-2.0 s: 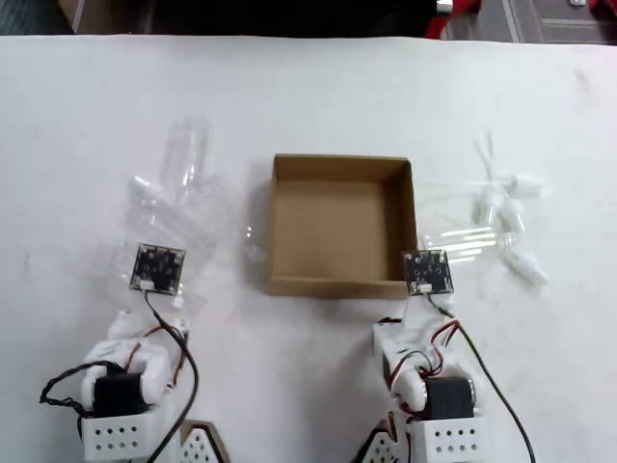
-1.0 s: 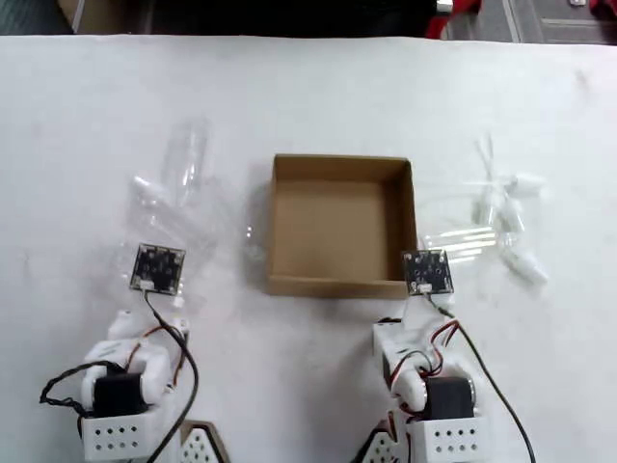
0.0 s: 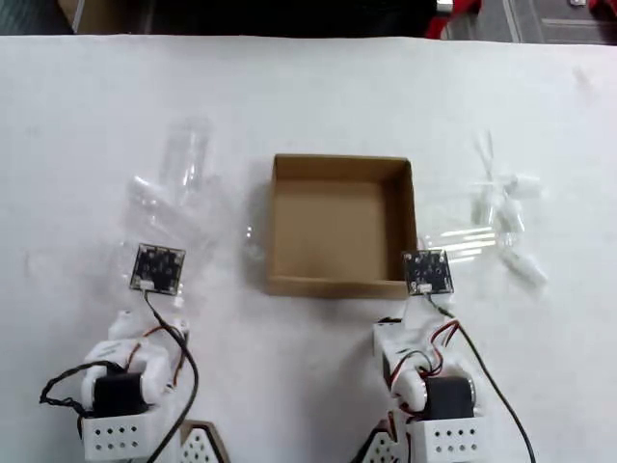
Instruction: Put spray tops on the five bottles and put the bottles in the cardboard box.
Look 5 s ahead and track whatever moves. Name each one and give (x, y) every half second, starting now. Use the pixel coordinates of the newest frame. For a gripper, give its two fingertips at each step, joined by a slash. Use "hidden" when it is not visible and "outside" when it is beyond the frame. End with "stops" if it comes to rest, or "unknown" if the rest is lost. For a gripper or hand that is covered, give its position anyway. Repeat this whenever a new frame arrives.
left gripper: (148, 313)/(159, 315) (148, 313)/(159, 315) (148, 313)/(159, 315) (148, 313)/(159, 315) (148, 313)/(159, 315) (148, 313)/(159, 315) (148, 313)/(159, 315) (122, 317)/(134, 317) (122, 317)/(134, 317) (114, 294)/(124, 295) (81, 256)/(89, 258)
right gripper: (389, 318)/(398, 319) (389, 318)/(398, 319) (389, 318)/(398, 319) (389, 318)/(398, 319) (389, 318)/(398, 319) (390, 264)/(398, 264) (455, 251)/(463, 252) (472, 253)/(479, 255) stops

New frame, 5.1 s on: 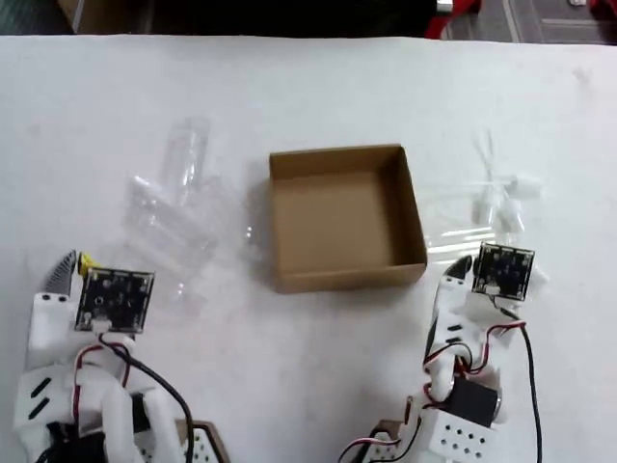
clear plastic bottle: (172, 218) (172, 218) (172, 218) (172, 218) (172, 218) (172, 218) (172, 218) (172, 218) (173, 220) (172, 228) (172, 237)
left gripper: (74, 251)/(83, 253) (61, 243)/(72, 244) (109, 172)/(136, 164) (125, 213)/(160, 184) (130, 221)/(155, 190) (135, 220)/(157, 191) (133, 218)/(156, 189) (130, 215)/(154, 186) (131, 209)/(154, 181) (128, 223)/(152, 197) (125, 238)/(150, 215)

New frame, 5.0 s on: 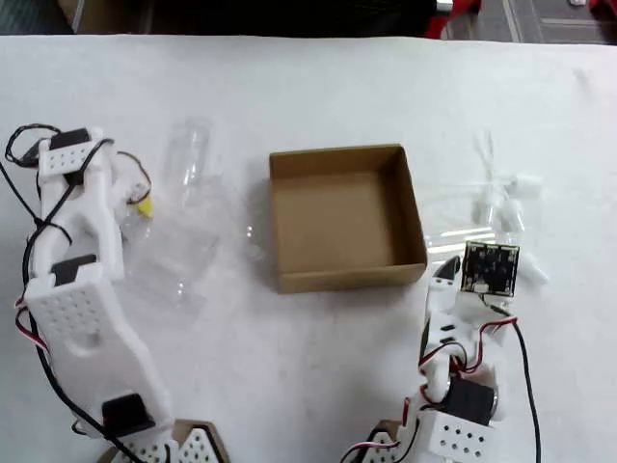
clear plastic bottle: (172, 237) (171, 235) (171, 235) (165, 225) (157, 209) (170, 195) (204, 186) (246, 180) (258, 198) (265, 193) (302, 156)
left gripper: (124, 239)/(150, 216) (123, 231)/(148, 205) (124, 231)/(142, 211) (118, 220)/(132, 204) (109, 199)/(121, 184) (139, 145)/(156, 137) (189, 110)/(211, 112) (236, 98)/(267, 109) (247, 114)/(278, 128) (248, 125)/(277, 138) (282, 99)/(308, 112)

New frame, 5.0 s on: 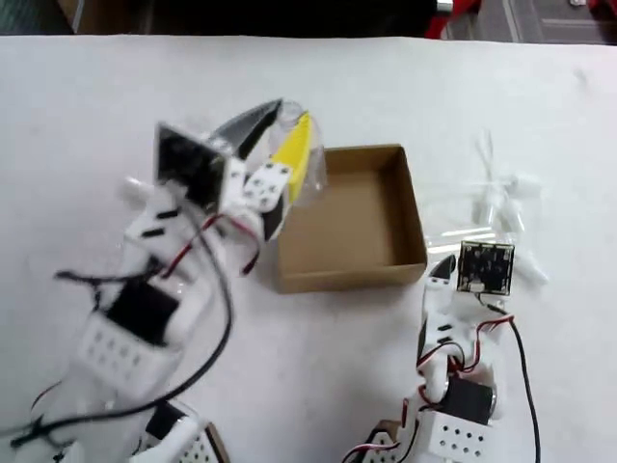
clear plastic bottle: (302, 156) (324, 141) (306, 159) (301, 163) (297, 166) (294, 166) (291, 166) (292, 167) (289, 164) (292, 169) (293, 171)
left gripper: (282, 99)/(308, 112) (326, 88)/(347, 100) (306, 113)/(326, 123) (299, 121)/(319, 130) (293, 125)/(313, 132) (288, 123)/(308, 128) (283, 125)/(304, 132) (286, 128)/(308, 134) (281, 125)/(303, 130) (277, 126)/(315, 135) (244, 119)/(290, 124)

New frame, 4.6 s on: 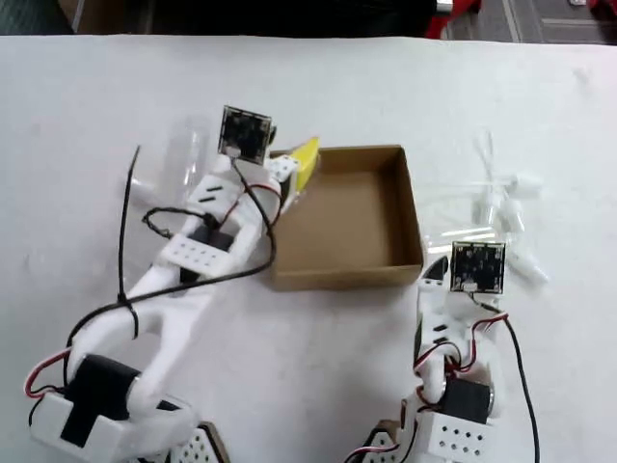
clear plastic bottle: (187, 161) (187, 161) (187, 161) (187, 161) (187, 161) (187, 161) (187, 161) (187, 161) (184, 152) (179, 137) (174, 123)
left gripper: (276, 126)/(318, 136) (237, 117)/(283, 121) (197, 107)/(247, 106) (158, 97)/(212, 91) (144, 143)/(194, 135) (131, 189)/(176, 179) (125, 198)/(168, 192) (144, 189)/(184, 189) (157, 183)/(190, 185) (158, 176)/(183, 179) (158, 170)/(176, 173)

